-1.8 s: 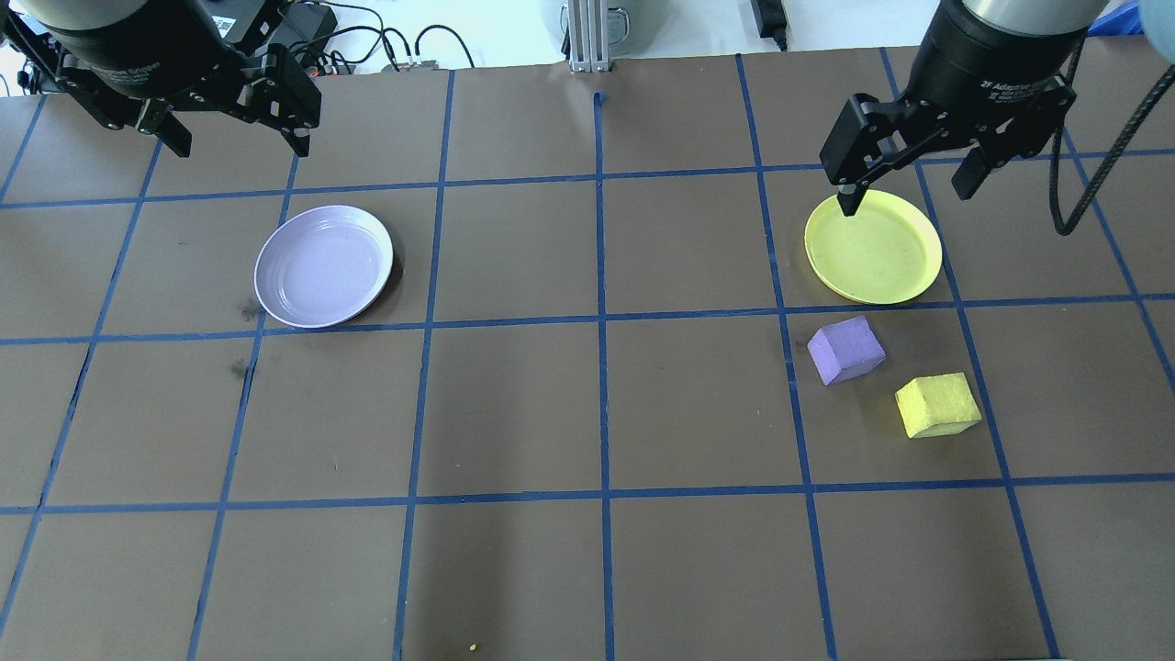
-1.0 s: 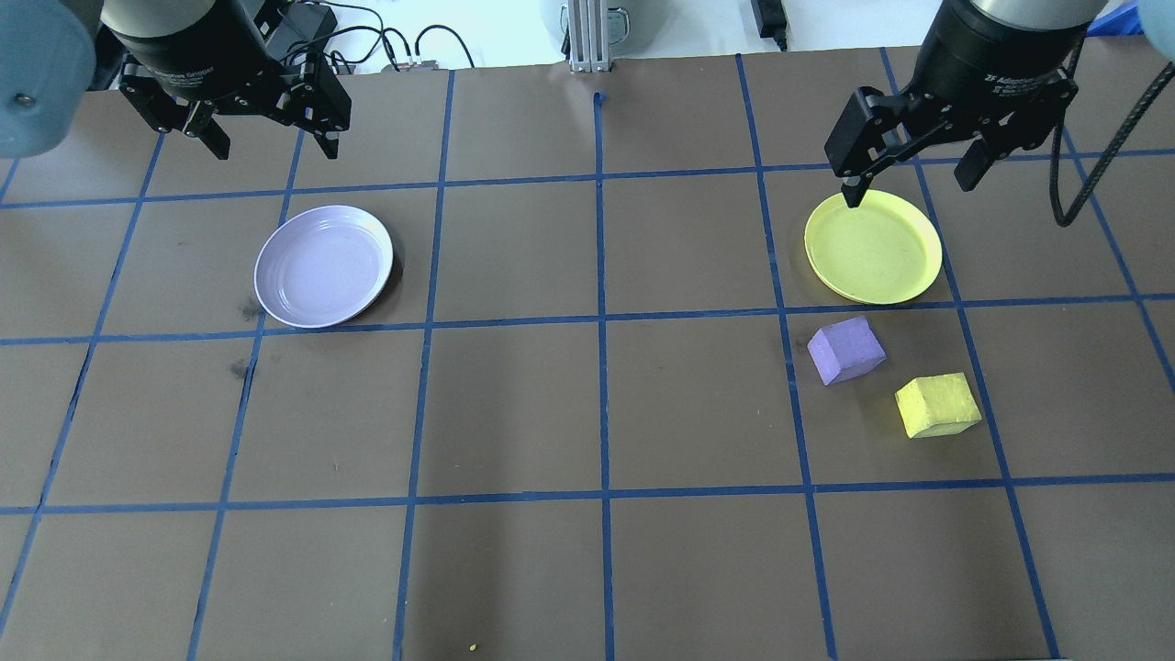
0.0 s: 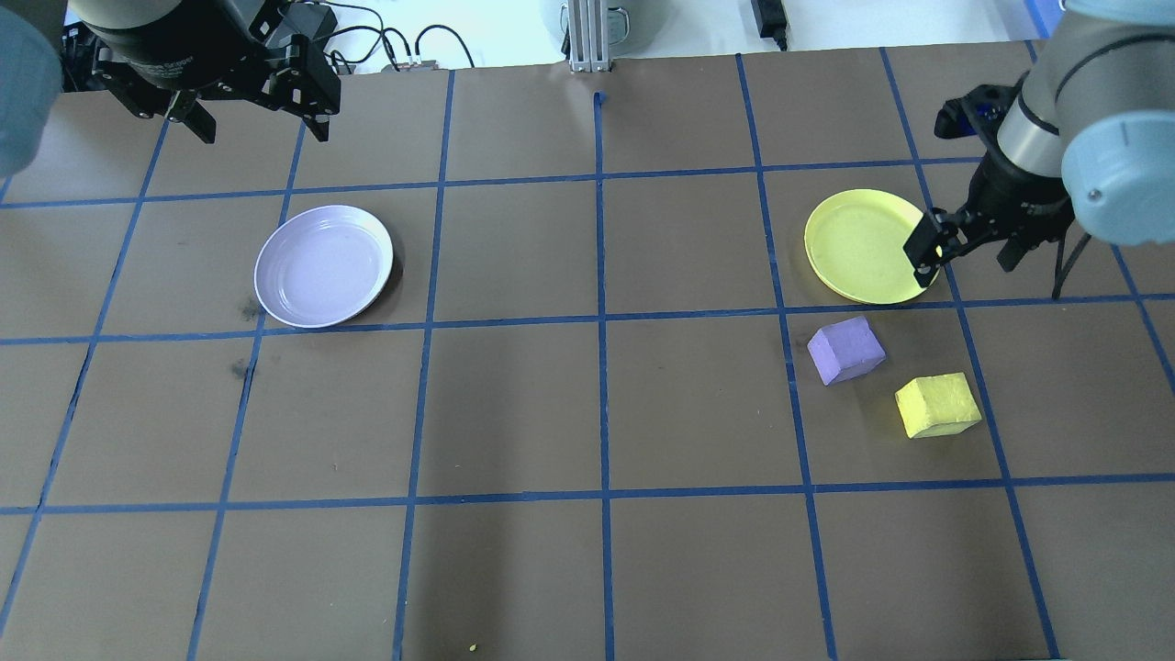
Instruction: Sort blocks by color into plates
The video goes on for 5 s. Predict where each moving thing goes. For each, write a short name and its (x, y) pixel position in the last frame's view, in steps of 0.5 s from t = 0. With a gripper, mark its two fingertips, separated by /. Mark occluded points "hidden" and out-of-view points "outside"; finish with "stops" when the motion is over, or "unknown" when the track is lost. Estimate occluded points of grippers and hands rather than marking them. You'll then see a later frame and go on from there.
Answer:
yellow block: (938, 406) (938, 406) (949, 395) (968, 354) (927, 245) (888, 227) (880, 231) (878, 233) hidden hidden hidden
purple block: (846, 351) (846, 351) (846, 351) (846, 351) (846, 351) (846, 351) (846, 351) (846, 351) (846, 351) (811, 340) (682, 347)
robot's left gripper: (216, 133)/(321, 132) (230, 146)/(332, 141) (235, 153)/(335, 150) (238, 161)/(337, 158) (243, 162)/(341, 159) (245, 163)/(343, 159) stops
robot's right gripper: (924, 280)/(1003, 265) (925, 389)/(996, 378) (937, 414)/(956, 411) (956, 365)/(977, 364) (915, 241)/(944, 238) (854, 227)/(919, 218) (843, 230)/(910, 220) (823, 322)/(883, 301) (846, 362)/(848, 362) (820, 349)/(827, 348) (676, 354)/(688, 355)

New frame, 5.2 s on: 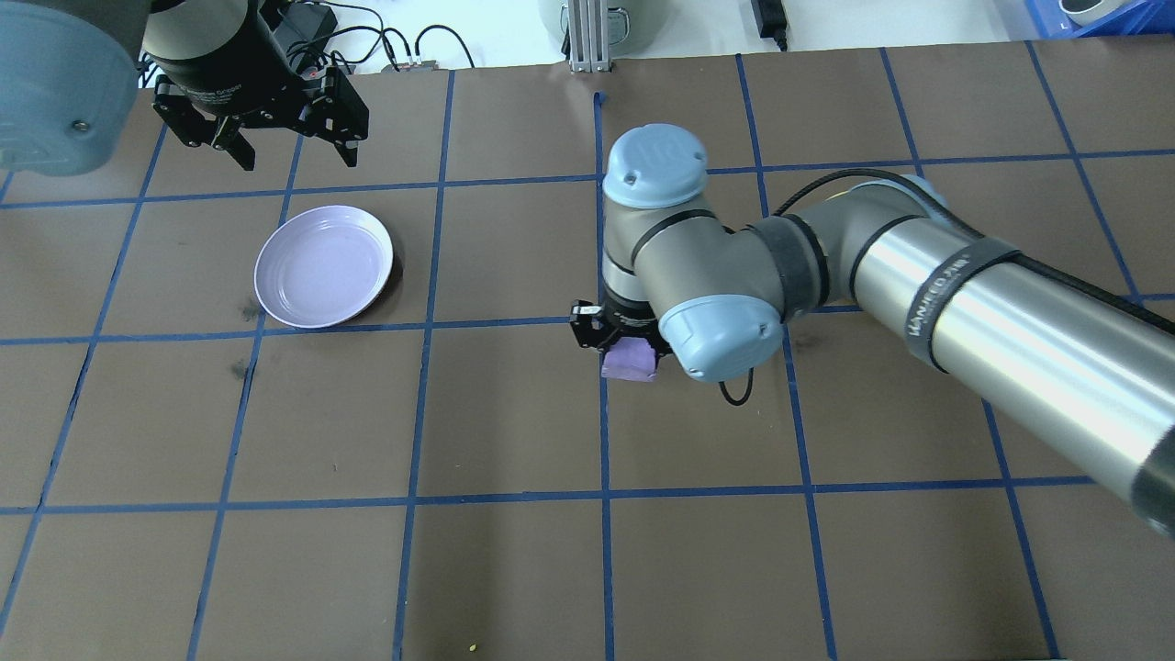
purple block: (630, 353) (538, 362) stops
robot's left gripper: (255, 161)/(350, 158) (260, 164)/(353, 161) (253, 167)/(346, 163) (276, 178)/(366, 173) (387, 218)/(468, 219) (459, 260)/(533, 267) (474, 325)/(544, 333) (482, 341)/(550, 347) (503, 347)/(570, 352) (514, 357)/(572, 361) (539, 366)/(539, 366)
robot's right gripper: (621, 361)/(638, 363) (503, 370)/(556, 376) (499, 347)/(569, 351) (597, 263)/(676, 267) (739, 198)/(834, 212) (783, 187)/(890, 205) (793, 193)/(901, 204) stops

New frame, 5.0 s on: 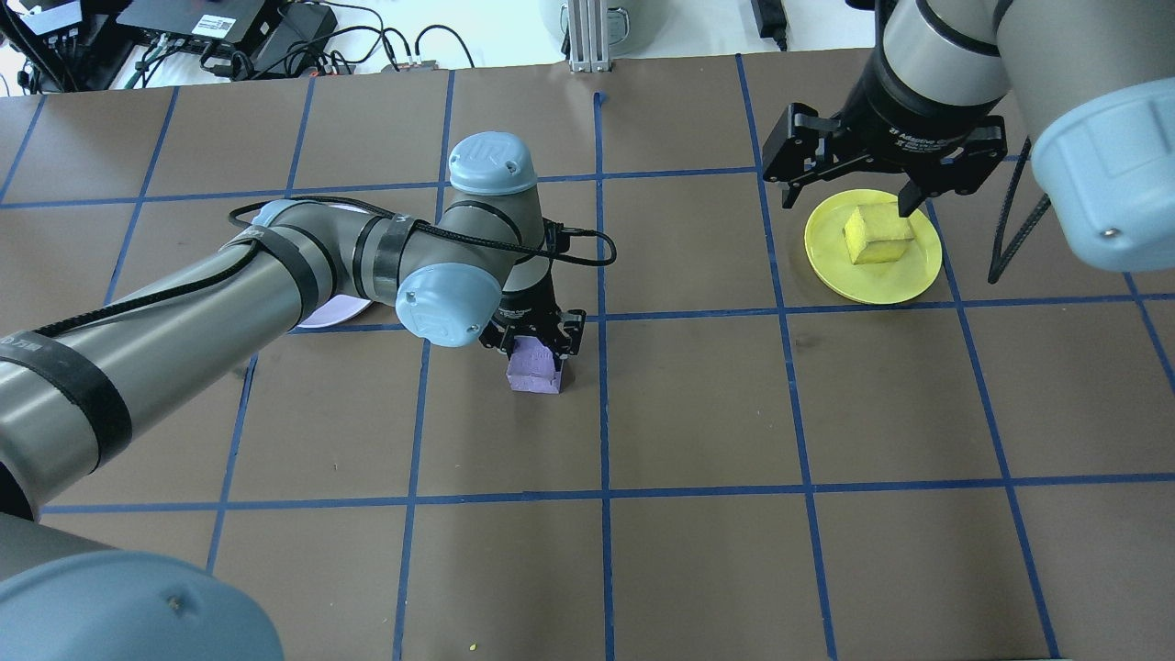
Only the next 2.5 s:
purple block: (534, 364) (486, 302) (357, 223) (303, 217) (305, 235) (322, 242)
robot's left gripper: (539, 366)/(539, 366) (509, 327)/(509, 327) (361, 213)/(361, 213) (298, 216)/(301, 216) (271, 227)/(331, 233) (253, 208)/(317, 215)

